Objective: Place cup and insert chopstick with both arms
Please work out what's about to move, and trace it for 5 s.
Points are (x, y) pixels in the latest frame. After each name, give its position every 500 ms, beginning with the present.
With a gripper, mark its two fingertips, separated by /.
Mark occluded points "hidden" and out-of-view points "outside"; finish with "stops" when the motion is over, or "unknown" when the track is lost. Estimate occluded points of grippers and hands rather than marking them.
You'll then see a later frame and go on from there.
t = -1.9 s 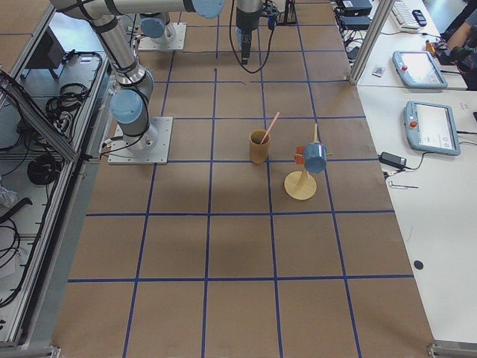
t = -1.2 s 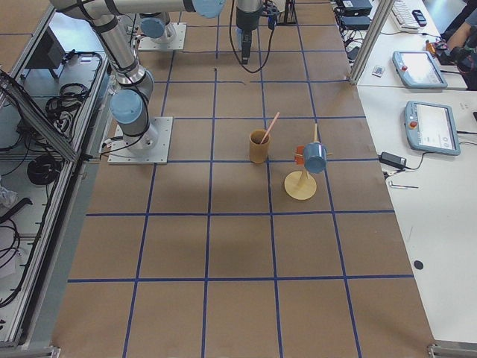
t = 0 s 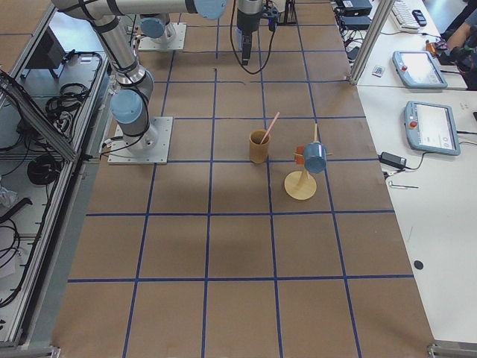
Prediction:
light blue cup: (241, 39) (241, 39) (241, 39) hidden hidden (243, 37) (246, 36) (250, 34) hidden (267, 62) (270, 67)
pink chopstick: (266, 135) (266, 135) (266, 135) (266, 135) (266, 135) (265, 136) (267, 137) (268, 137) (270, 126) (271, 107) (274, 90)
robot's left gripper: outside outside outside (247, 12)/(247, 21) (243, 20)/(243, 28) (241, 27)/(241, 32) (242, 30)/(242, 31) (249, 26)/(249, 27) (253, 38)/(253, 39) (263, 52)/(264, 53) (269, 59)/(270, 59)
robot's right gripper: (246, 49)/(245, 65) (247, 49)/(247, 64) (249, 52)/(249, 67) (261, 75)/(267, 91) (271, 106)/(281, 119) (274, 117)/(282, 127) (277, 121)/(280, 124) (280, 119)/(281, 120) (282, 108)/(283, 109) (285, 87)/(286, 88) (288, 68)/(289, 69)

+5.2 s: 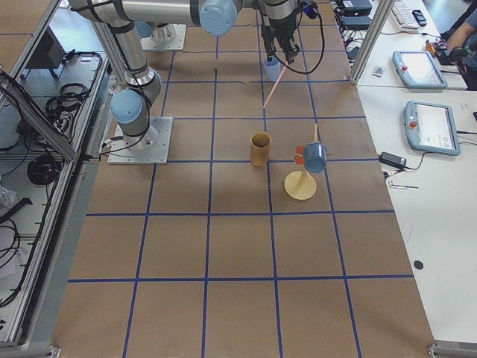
pink chopstick: (276, 84) (282, 68) (288, 55) (290, 47) (289, 46) (287, 45) (285, 54) (284, 59) stops
robot's left gripper: (270, 60)/(270, 60) (269, 59)/(272, 63) (272, 38)/(275, 44) (272, 3)/(274, 11) outside/(272, 0) outside stops
robot's right gripper: (291, 62)/(292, 63) (295, 44)/(296, 45) (298, 32)/(299, 33) (302, 24)/(302, 25) (299, 21)/(300, 22) (297, 23)/(298, 24) (294, 29)/(295, 31) (292, 21)/(296, 29) (282, 16)/(287, 30) (271, 38)/(272, 54) (259, 51)/(259, 66)

